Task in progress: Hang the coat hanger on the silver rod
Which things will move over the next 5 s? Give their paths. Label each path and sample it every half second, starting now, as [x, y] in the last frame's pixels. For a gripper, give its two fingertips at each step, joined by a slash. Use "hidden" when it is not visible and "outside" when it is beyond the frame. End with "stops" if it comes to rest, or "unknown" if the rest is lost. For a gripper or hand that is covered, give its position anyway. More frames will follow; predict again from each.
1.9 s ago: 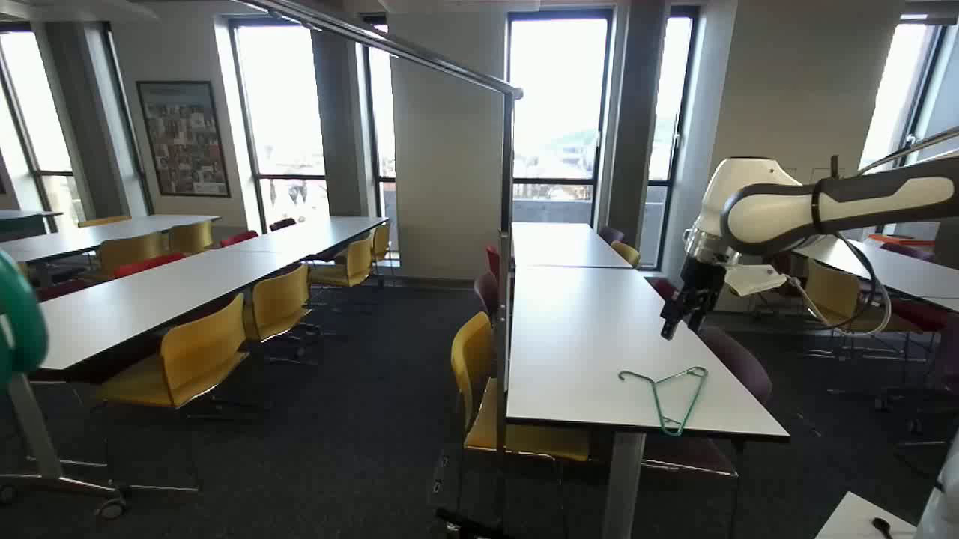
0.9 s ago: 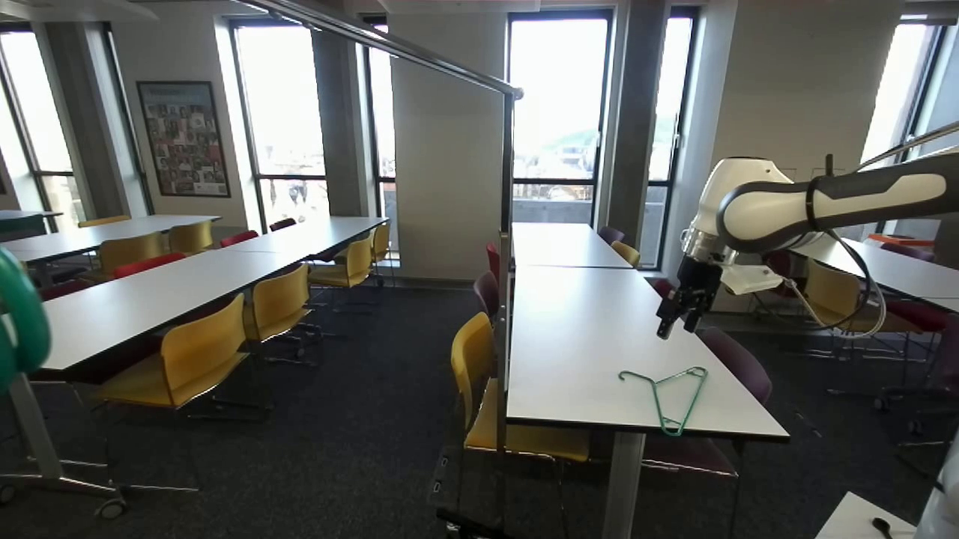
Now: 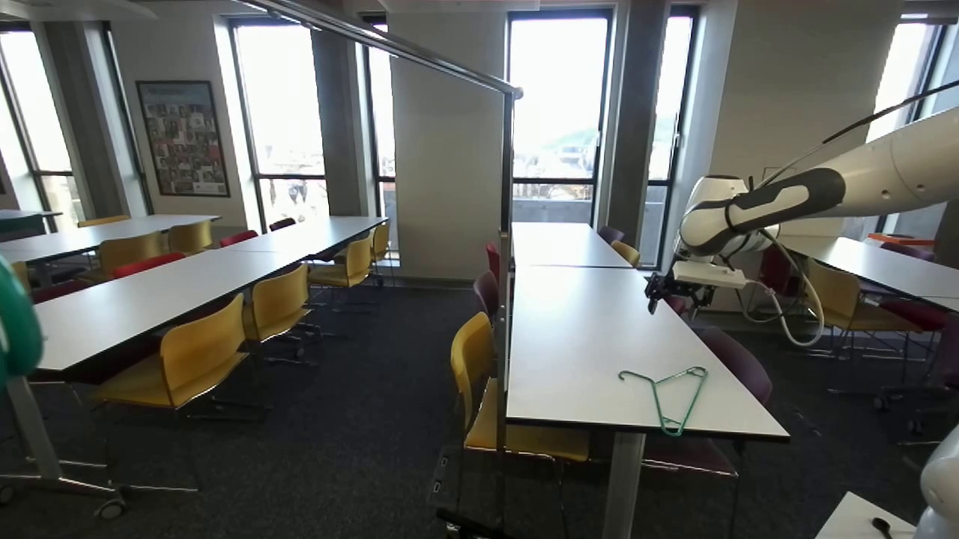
gripper: [688, 318]/[653, 313] [688, 320]/[652, 314] [686, 339]/[651, 332] [698, 358]/[665, 348] [697, 357]/[665, 347] [703, 364]/[671, 354] [721, 374]/[688, 364] [722, 383]/[690, 374] [720, 386]/[688, 378] [719, 389]/[687, 381] [713, 396]/[681, 388]

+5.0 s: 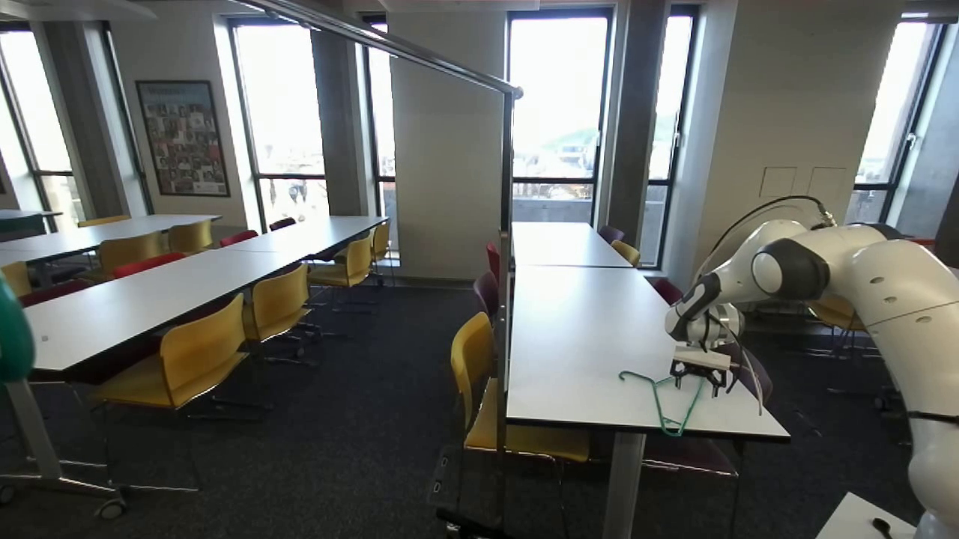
green coat hanger: [671, 395] [671, 395] [671, 395] [671, 397] [664, 379] [650, 355] [633, 329] [619, 296] [606, 264] [598, 244] [605, 232]
gripper: [713, 396]/[681, 388] [713, 398]/[682, 391] [705, 399]/[689, 396] [699, 397]/[696, 396] [698, 388]/[694, 387] [678, 357]/[676, 355] [652, 338]/[650, 336] [641, 317]/[640, 315] [627, 279]/[626, 277] [611, 262]/[610, 259] [619, 258]/[618, 255]

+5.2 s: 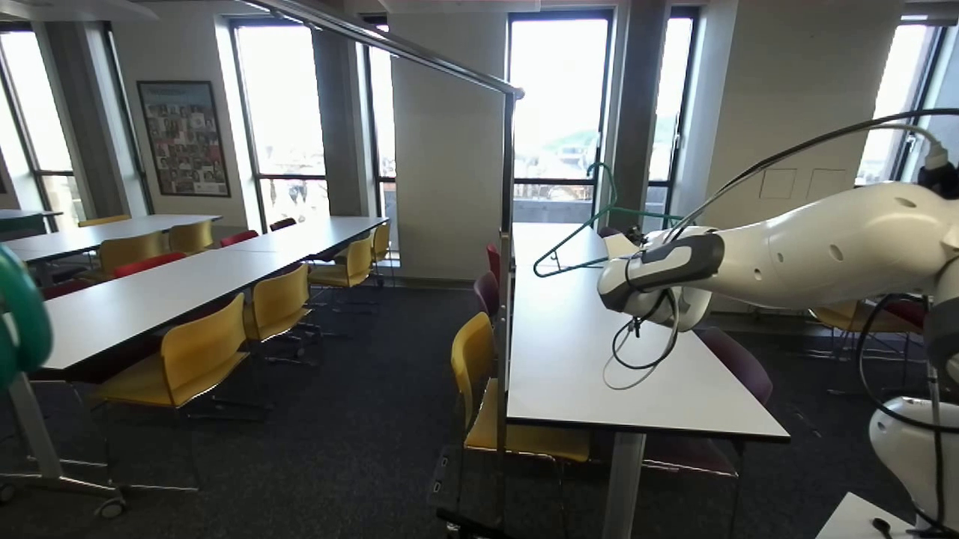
green coat hanger: [610, 228] [622, 214] [617, 205] [601, 168] [607, 147] [596, 135] [548, 116] [518, 116] [511, 120] [508, 128] [507, 137]
gripper: [625, 254]/[624, 251] [632, 246]/[631, 242] [631, 247]/[630, 243] [605, 195]/[605, 191] [615, 182]/[614, 179] [610, 168]/[610, 165] [553, 154]/[553, 151] [523, 154]/[523, 150] [520, 159]/[519, 155] [520, 154]/[519, 150] [519, 169]/[518, 166]

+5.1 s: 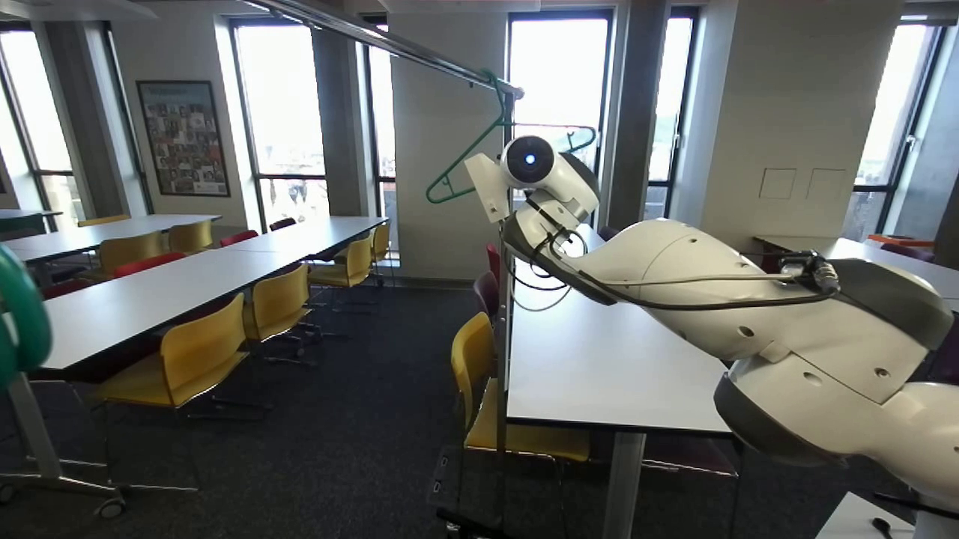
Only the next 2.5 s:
green coat hanger: [506, 139] [500, 139] [495, 140] [497, 140] [493, 140] [480, 141]
gripper: [520, 172]/[518, 168] [520, 182]/[514, 165] [502, 173]/[494, 132] [482, 176]/[480, 126] [481, 177]/[480, 122] [563, 200]/[550, 155]

